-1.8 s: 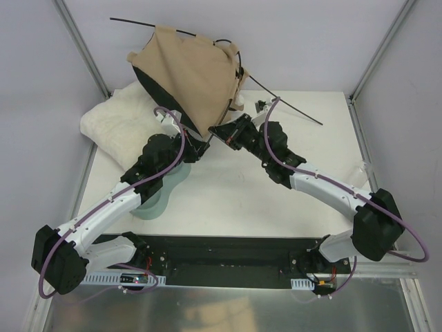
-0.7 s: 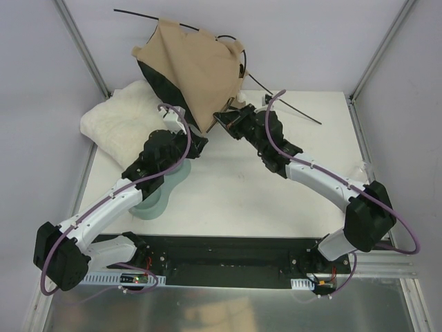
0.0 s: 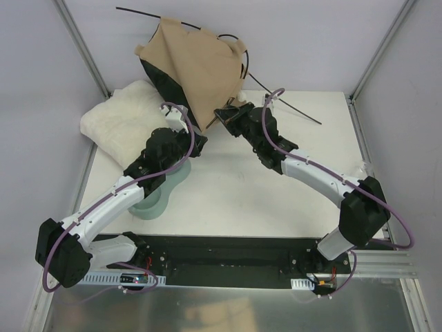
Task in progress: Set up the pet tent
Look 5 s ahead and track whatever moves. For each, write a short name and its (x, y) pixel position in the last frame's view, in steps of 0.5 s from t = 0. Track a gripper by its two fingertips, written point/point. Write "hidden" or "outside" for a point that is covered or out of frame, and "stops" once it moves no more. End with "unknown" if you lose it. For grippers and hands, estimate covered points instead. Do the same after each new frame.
tan pet tent with black poles: (195, 71) (202, 62) (199, 61) stops
robot's left gripper: (206, 140)/(206, 140) (201, 160)/(201, 160) (204, 152)/(204, 152) (196, 133)/(214, 137) (194, 108)/(208, 111) (206, 104)/(216, 109) (214, 105)/(214, 105) (214, 104)/(214, 104) (213, 104)/(213, 104) (210, 106)/(210, 106) (209, 105)/(209, 105)
robot's right gripper: (219, 110)/(219, 110) (238, 83)/(238, 83) (229, 89)/(229, 89) (224, 92)/(224, 92) (222, 93)/(222, 93) (221, 94)/(221, 94) (221, 94)/(221, 94) (220, 90)/(220, 90) (219, 86)/(219, 86) (216, 83)/(216, 83) (215, 81)/(215, 81)

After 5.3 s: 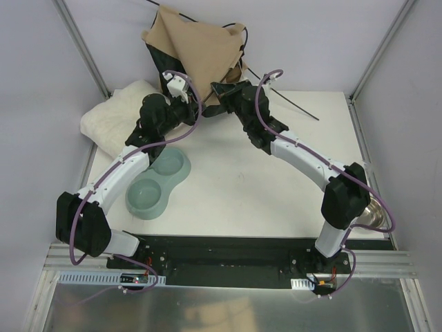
robot's left gripper: (205, 105)/(205, 105) (203, 104)/(203, 104) (201, 101)/(201, 101) (201, 105)/(201, 105) (197, 111)/(197, 111) (197, 114)/(197, 114) stops
robot's right gripper: (216, 84)/(216, 84) (213, 82)/(213, 82) (212, 81)/(212, 81) (206, 85)/(206, 85) (198, 96)/(199, 96) (196, 109)/(203, 111) (196, 116)/(201, 117) (197, 117)/(203, 118) (194, 106)/(200, 107) (192, 110)/(196, 111) (191, 108)/(191, 108)

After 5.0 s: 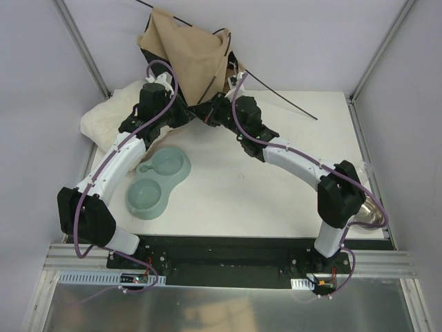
robot's right gripper: (191, 108)/(191, 108) (198, 100)/(198, 100) (198, 93)/(198, 93) (203, 92)/(203, 92) (203, 93)/(203, 93) (205, 94)/(205, 94) (206, 92)/(206, 92) stops

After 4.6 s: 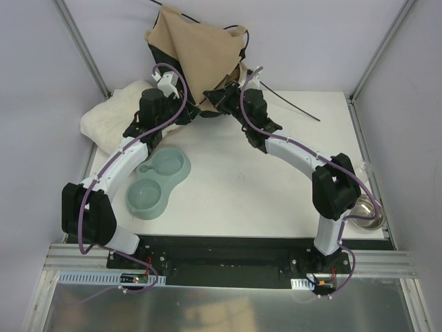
robot's left gripper: (196, 110)/(196, 110) (196, 109)/(196, 109) (196, 108)/(196, 108) (196, 107)/(196, 107) (196, 107)/(196, 107) (197, 108)/(197, 108) (197, 110)/(197, 110) (200, 112)/(200, 112) (200, 116)/(200, 116) (202, 117)/(202, 117) (203, 122)/(205, 122)
robot's right gripper: (209, 91)/(209, 91) (208, 91)/(208, 91) (207, 88)/(207, 88) (207, 86)/(207, 86) (207, 86)/(207, 86) (207, 87)/(207, 87) (206, 92)/(206, 92) (204, 94)/(204, 94) (204, 99)/(204, 99) (202, 101)/(202, 101) (204, 103)/(204, 103)

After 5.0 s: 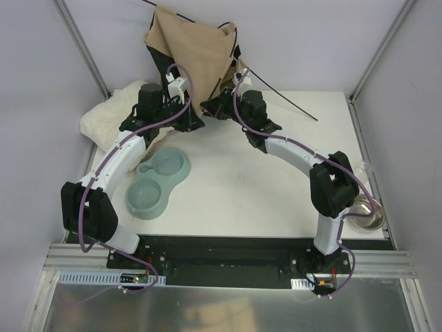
tan pet tent with black poles: (195, 62) (198, 75) (206, 95) (225, 105) (236, 105) (239, 105) (247, 111) (241, 117) (241, 122) (247, 125) (253, 127)
robot's left gripper: (203, 122)/(205, 122) (190, 118)/(200, 121) (172, 106)/(186, 108) (150, 108)/(168, 108) (163, 118)/(181, 118) (187, 124)/(188, 124) (191, 123)/(191, 123) (188, 127)/(189, 127) (200, 136)/(200, 136) (211, 143)/(212, 143) (206, 147)/(206, 147)
robot's right gripper: (204, 103)/(204, 103) (213, 126)/(213, 126) (248, 145)/(248, 145) (266, 162)/(277, 158) (269, 163)/(287, 158) (271, 165)/(291, 159) (289, 159)/(315, 157) (295, 158)/(318, 158) (270, 149)/(279, 158) (227, 149)/(236, 157) (202, 126)/(209, 132)

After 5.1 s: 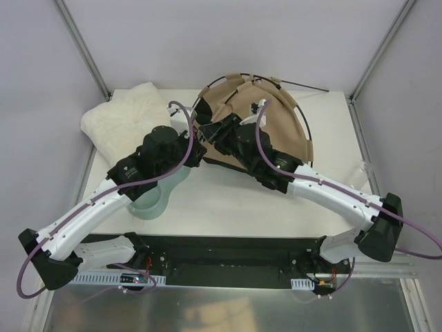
tan pet tent with black poles: (253, 127) (254, 125) (272, 123) (282, 129) (255, 126) (250, 117) (253, 108) (255, 105) (256, 103) (257, 100) (262, 100)
robot's left gripper: (205, 147)/(206, 147) (197, 147)/(208, 151) (175, 133)/(198, 146) (165, 120)/(192, 130) (168, 115)/(195, 124) (187, 131)/(209, 144) (213, 145)/(228, 164) (223, 135)/(237, 156) (227, 133)/(231, 138) (229, 136)/(229, 136) (226, 138)/(226, 138)
robot's right gripper: (201, 127)/(208, 132) (202, 130)/(202, 130) (230, 119)/(230, 119) (242, 132)/(242, 132) (256, 120)/(256, 120) (250, 128)/(250, 128) (255, 116)/(255, 116) (254, 111)/(254, 111) (254, 109)/(254, 109) (253, 107)/(253, 107) (251, 98)/(251, 98)

